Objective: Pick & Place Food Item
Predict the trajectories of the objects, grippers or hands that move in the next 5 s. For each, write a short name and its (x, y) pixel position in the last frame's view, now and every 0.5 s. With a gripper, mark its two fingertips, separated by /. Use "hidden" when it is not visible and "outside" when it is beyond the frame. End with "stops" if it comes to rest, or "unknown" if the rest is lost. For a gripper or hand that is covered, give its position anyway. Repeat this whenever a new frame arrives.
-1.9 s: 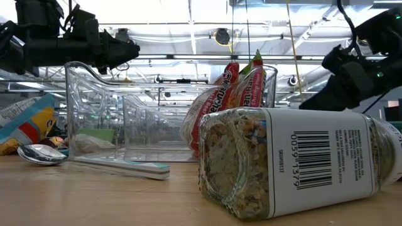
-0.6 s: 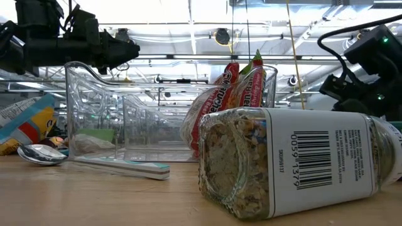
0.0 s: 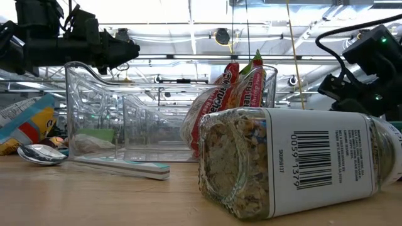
small glass jar with cork: hidden hidden hidden (275, 52) (266, 45) (259, 44) (253, 35) (250, 30) (249, 29) (248, 29) (242, 31)
robot's left gripper: (140, 51)/(141, 46) (147, 37)/(147, 30) (182, 17)/(183, 13) (217, 17)/(218, 7) (244, 28)/(246, 18) (256, 23)/(258, 13) (255, 25)/(257, 16) (254, 26)/(257, 19) (254, 25)/(257, 19) (257, 21)/(258, 16) (257, 21)/(258, 16)
robot's right gripper: (308, 142)/(308, 142) (282, 99)/(279, 100) (284, 64)/(277, 67) (277, 57)/(270, 60) (268, 51)/(262, 53) (260, 51)/(255, 53) (253, 38)/(249, 42) (250, 30)/(246, 33) stops

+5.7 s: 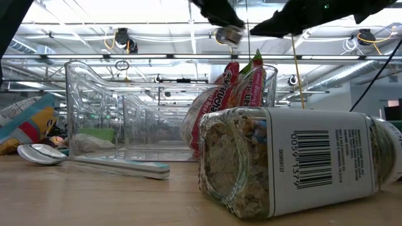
small glass jar with cork: (233, 33) (190, 28) (163, 51) (165, 65) (182, 74) (197, 90) hidden hidden hidden hidden hidden
robot's left gripper: (239, 29)/(239, 25) (195, 23)/(195, 18) (169, 50)/(169, 44) (172, 56)/(170, 48) (187, 64)/(188, 58) (202, 81)/(204, 76) (205, 103)/(207, 99) (206, 108)/(207, 105) (203, 113)/(204, 111) stops
robot's right gripper: (254, 28)/(251, 32) (260, 30)/(256, 34) (260, 39)/(257, 44) (259, 41)/(257, 46) (251, 52)/(250, 56) (256, 56)/(256, 61) stops

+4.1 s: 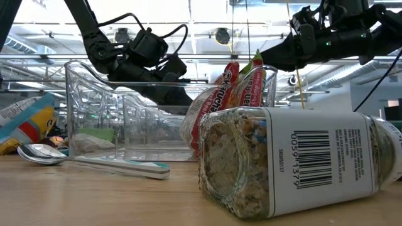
robot's left gripper: (203, 113)/(204, 111) (202, 114)/(204, 112) (202, 114)/(204, 110) (198, 101)/(201, 98) (189, 102)/(189, 103) (189, 120)/(189, 121) (193, 123)/(193, 123) (196, 121)/(195, 121) (196, 121)/(195, 121) (186, 73)/(188, 72) (153, 62)/(153, 59)
robot's right gripper: (256, 57)/(256, 62) (256, 57)/(256, 62) (256, 57)/(256, 62) (256, 57)/(256, 62) (256, 58)/(256, 63) (256, 58)/(256, 63) (256, 58)/(256, 64) (256, 59)/(256, 64) (257, 61)/(257, 66) (257, 64)/(257, 69) (256, 68)/(258, 72)

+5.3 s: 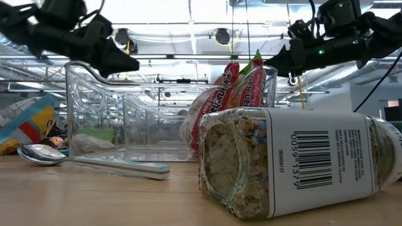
robot's left gripper: (141, 66)/(141, 62) (136, 71)/(137, 68) (104, 87)/(113, 85) (82, 94)/(91, 94) (64, 115)/(71, 116) (57, 131)/(62, 132) (55, 132)/(61, 134) (51, 135)/(56, 136) (51, 137)/(54, 139) (46, 132)/(48, 133) (54, 135)/(60, 137)
robot's right gripper: (256, 67)/(258, 71) (256, 66)/(258, 71) (256, 66)/(259, 72) (258, 61)/(257, 70) (263, 59)/(258, 69) stops

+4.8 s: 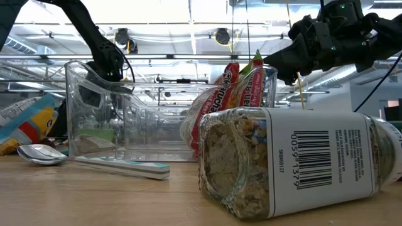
robot's left gripper: (50, 134)/(55, 133) (53, 135)/(60, 137) (45, 134)/(47, 138) (47, 137)/(49, 137) (50, 139)/(52, 138) (49, 137)/(49, 137) (44, 123)/(44, 123) (61, 118)/(62, 118) (35, 108)/(39, 108) (55, 111)/(67, 111) (42, 133)/(51, 134)
robot's right gripper: (263, 60)/(258, 70) (263, 60)/(258, 70) (264, 61)/(259, 71) (264, 61)/(259, 71) (264, 61)/(259, 71) (264, 61)/(259, 71) (264, 61)/(259, 71) (264, 61)/(259, 71) (267, 61)/(260, 69) (269, 71)/(266, 76) (271, 80)/(267, 84)

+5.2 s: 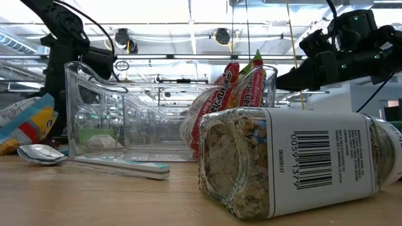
robot's left gripper: (46, 134)/(55, 134) (42, 143)/(51, 143) (38, 147)/(41, 147) (55, 142)/(55, 141) (55, 133)/(56, 133) (46, 124)/(46, 124) (38, 134)/(37, 136) (39, 137)/(37, 140) (37, 138)/(37, 138) (37, 138)/(37, 139) (45, 142)/(45, 145)

